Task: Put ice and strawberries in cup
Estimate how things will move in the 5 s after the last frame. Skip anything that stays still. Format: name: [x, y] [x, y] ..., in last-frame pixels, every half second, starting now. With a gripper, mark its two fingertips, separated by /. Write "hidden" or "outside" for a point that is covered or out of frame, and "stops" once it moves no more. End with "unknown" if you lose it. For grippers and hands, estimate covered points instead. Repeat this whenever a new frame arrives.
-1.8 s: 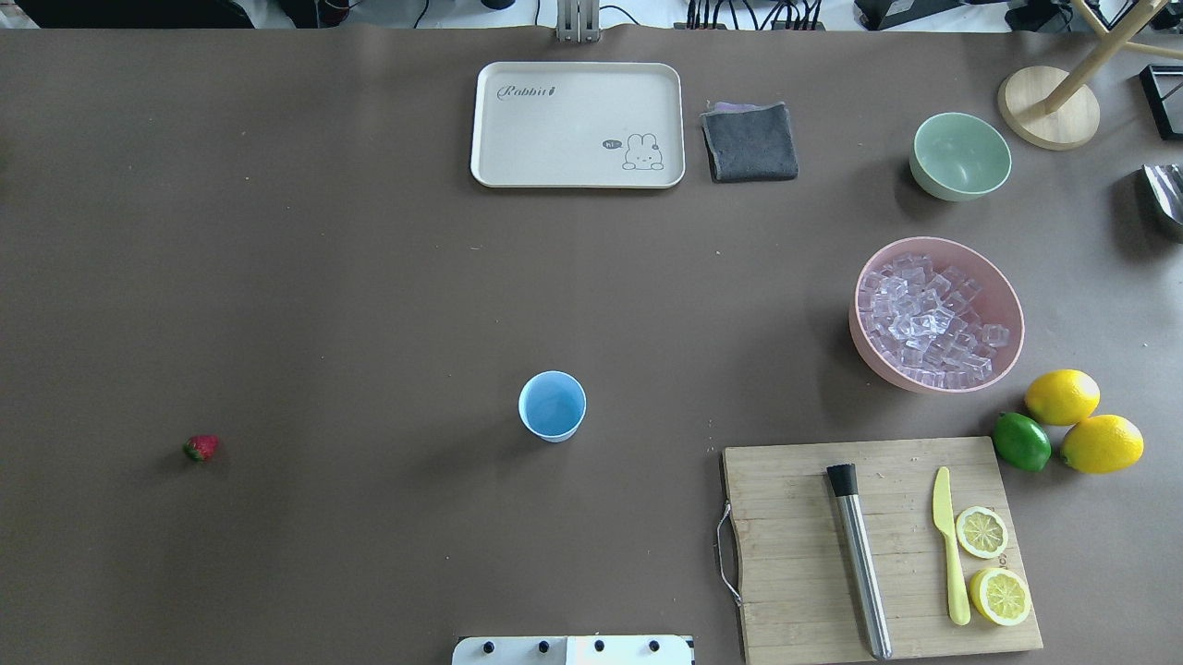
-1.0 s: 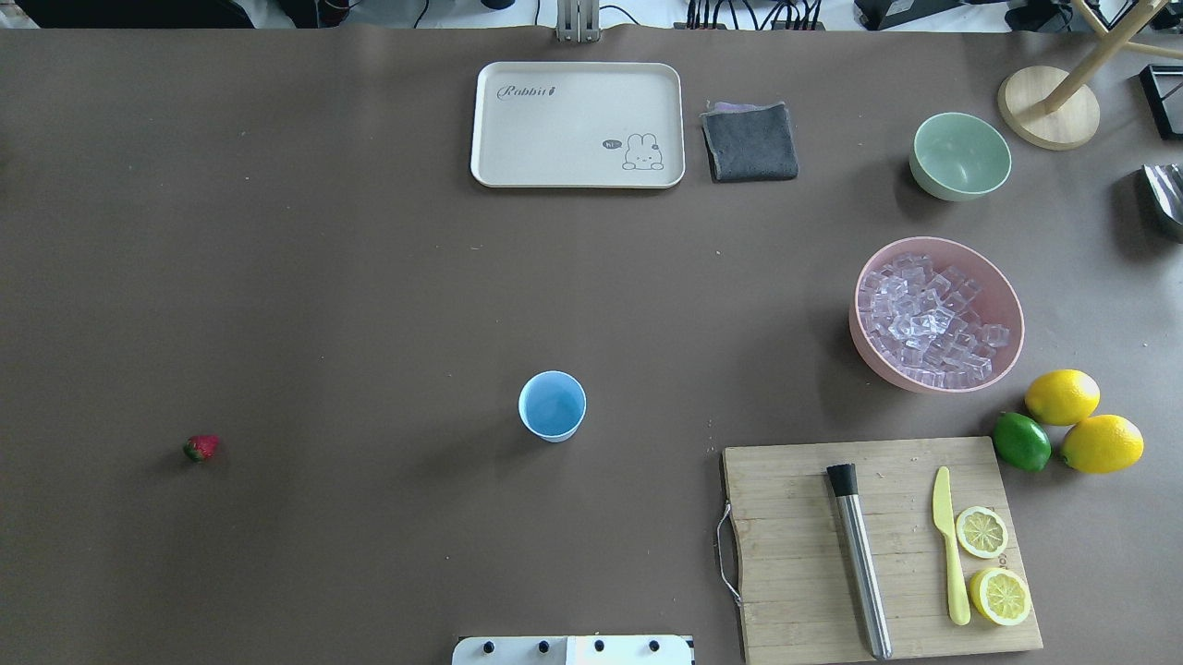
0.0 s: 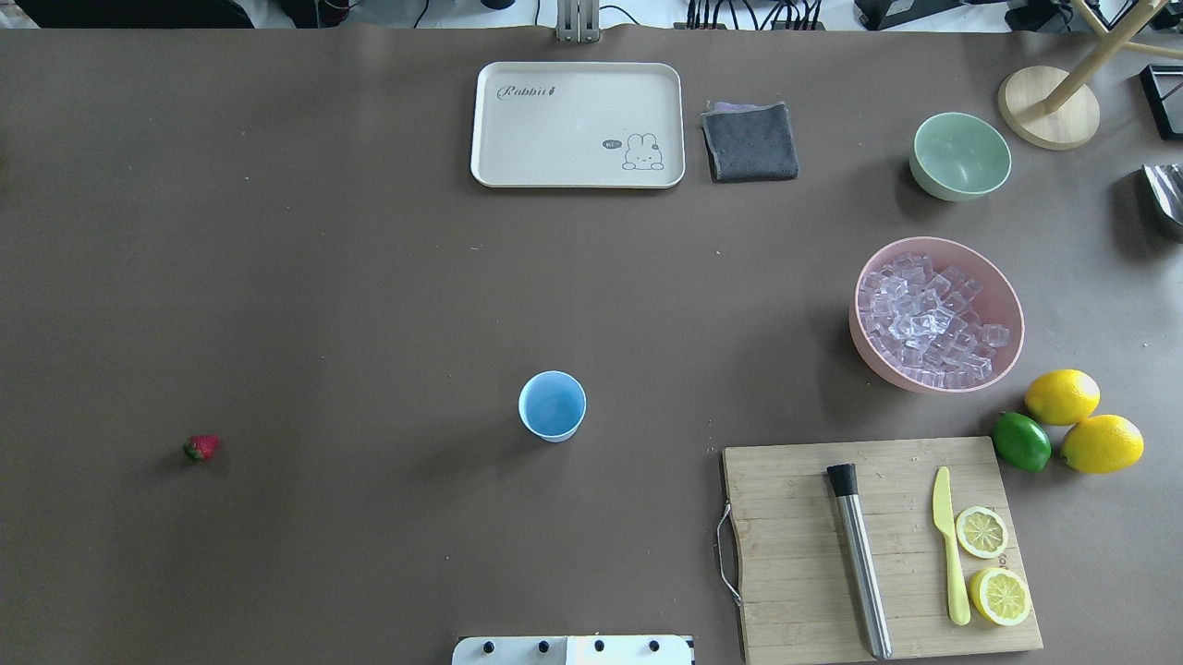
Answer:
robot's right gripper: outside outside outside outside outside outside outside outside outside [1099, 239]/[1170, 236] [974, 244]/[1047, 254]

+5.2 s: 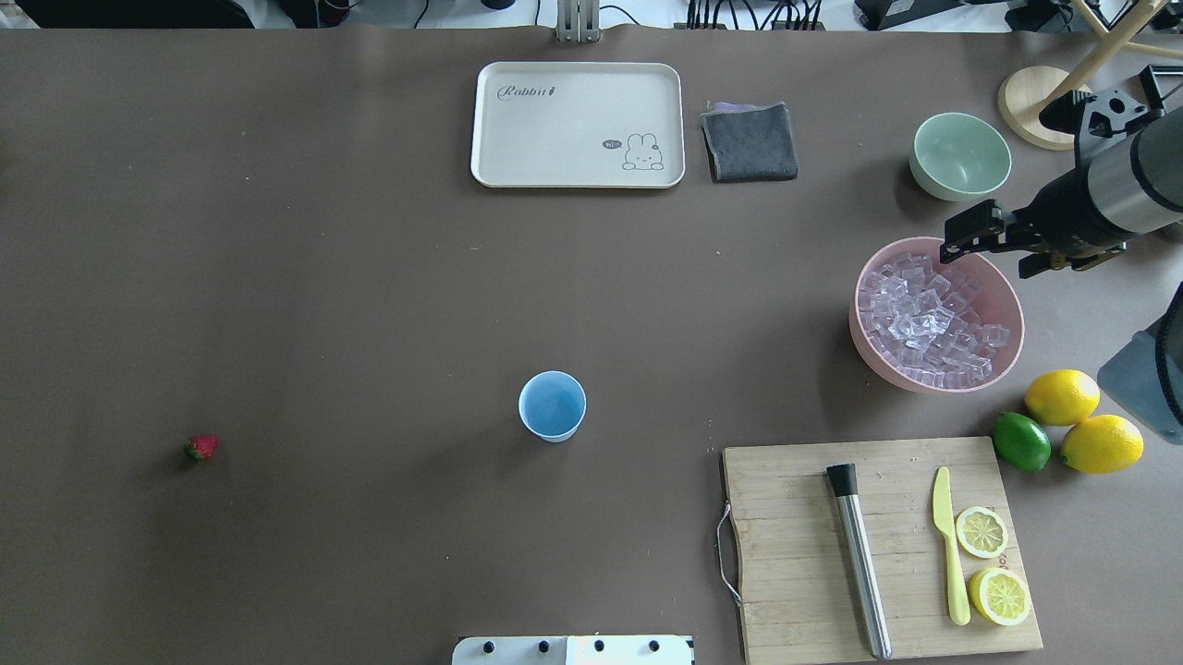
clear ice cube: [941, 320] [941, 320] [941, 320] [941, 320] [941, 320] [941, 321] [939, 304] [935, 279] [798, 293] [668, 330] [560, 373]
robot's right gripper: [944, 257]/[1018, 270] [927, 279]/[1000, 293] [913, 299]/[981, 309] [916, 309]/[970, 316] [916, 313]/[966, 320] [926, 318]/[948, 320] [922, 308]/[945, 311] [920, 275]/[942, 279] [792, 273]/[815, 277] [652, 325]/[675, 329] [543, 373]/[567, 375]

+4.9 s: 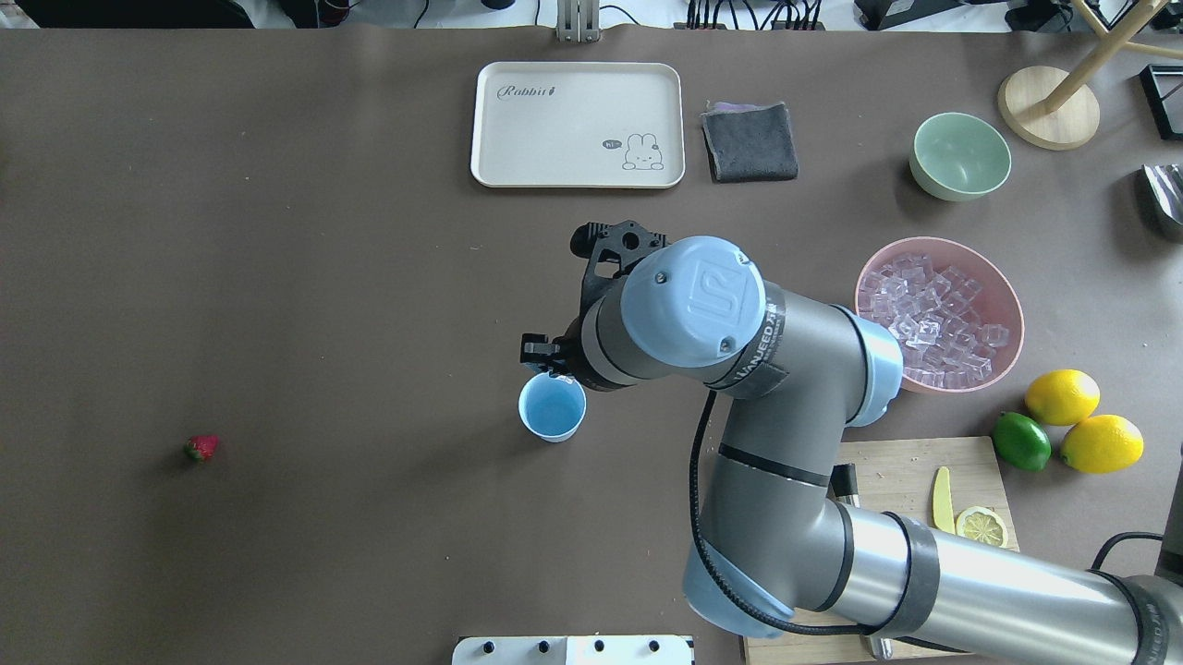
clear ice cube: [560, 373] hidden hidden hidden [556, 412] stops
robot's right gripper: [558, 367]/[582, 369] [537, 390]/[561, 392] [517, 389]/[574, 394] [554, 333]/[632, 344] [698, 272]/[773, 276] [850, 255]/[925, 256] [918, 274]/[993, 271] [899, 302]/[972, 294] [886, 322]/[957, 312] [887, 332]/[952, 322] [899, 335]/[943, 328]

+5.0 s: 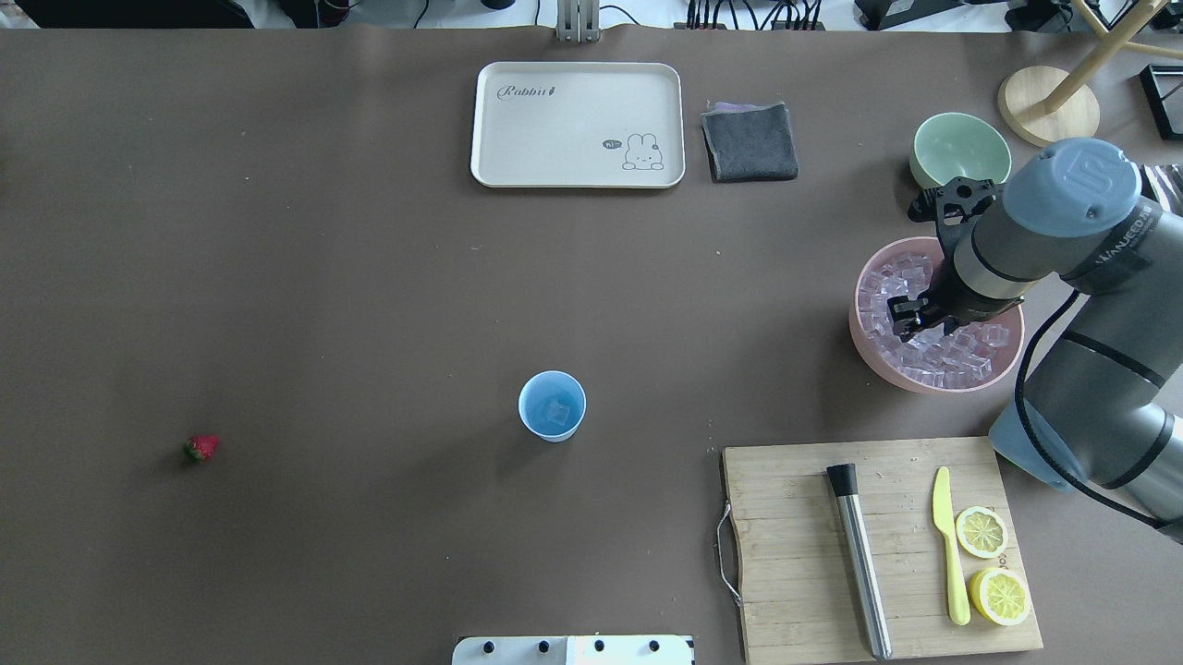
clear ice cube: [922, 338] [927, 330] [926, 303] [778, 305] [617, 370] hidden hidden hidden [555, 408] stops
robot's right gripper: [902, 335]/[940, 329] [910, 325]/[928, 322] [908, 295]/[927, 293] [769, 290]/[789, 291] [594, 351]/[615, 354] [554, 391]/[574, 394] [536, 386]/[555, 388] [535, 388]/[558, 391] [514, 371]/[587, 381] [638, 274]/[721, 283] [830, 236]/[910, 226]

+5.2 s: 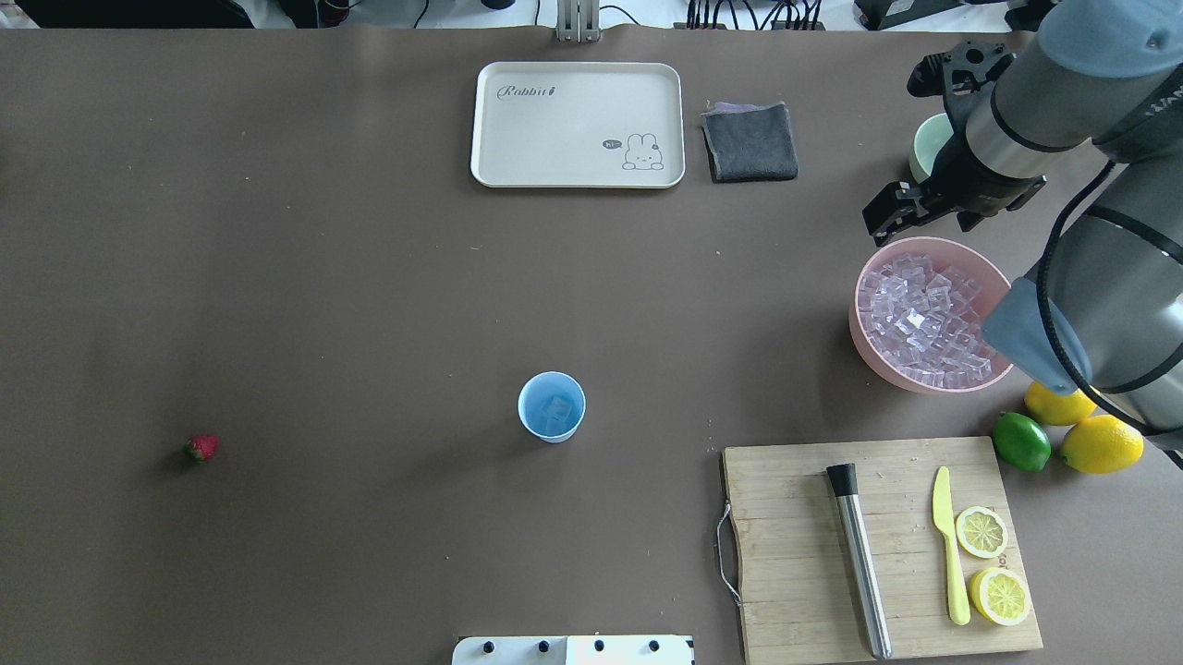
robot's right gripper: [875, 240]/[953, 226] [945, 260]/[1018, 239] [978, 268]/[1049, 244] [976, 270]/[1047, 248] [952, 283]/[1022, 264] [916, 292]/[981, 276] [912, 291]/[978, 277] [915, 297]/[963, 288] [914, 305]/[962, 295] [919, 306]/[952, 299] [919, 301]/[941, 297]

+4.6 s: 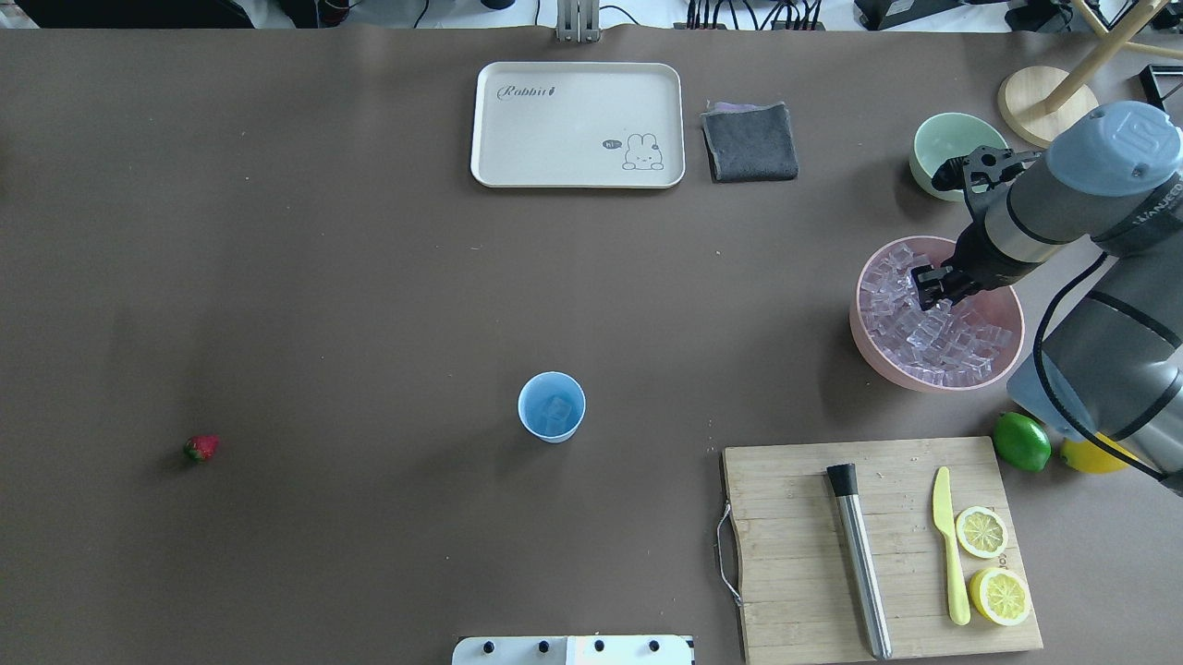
clear ice cube: [939, 308] [936, 305] [914, 294] [879, 280] [733, 302] [639, 349] [569, 397] [549, 412] [551, 407] stops
robot's left gripper: outside outside outside outside outside outside outside outside outside outside outside/[22, 157]
robot's right gripper: [920, 305]/[947, 299] [918, 300]/[940, 296] [918, 292]/[940, 288] [864, 273]/[887, 269] [711, 286]/[735, 287] [595, 352]/[620, 353] [558, 382]/[582, 383] [538, 398]/[563, 399] [536, 394]/[560, 395] [521, 381]/[588, 386] [566, 316]/[642, 326]

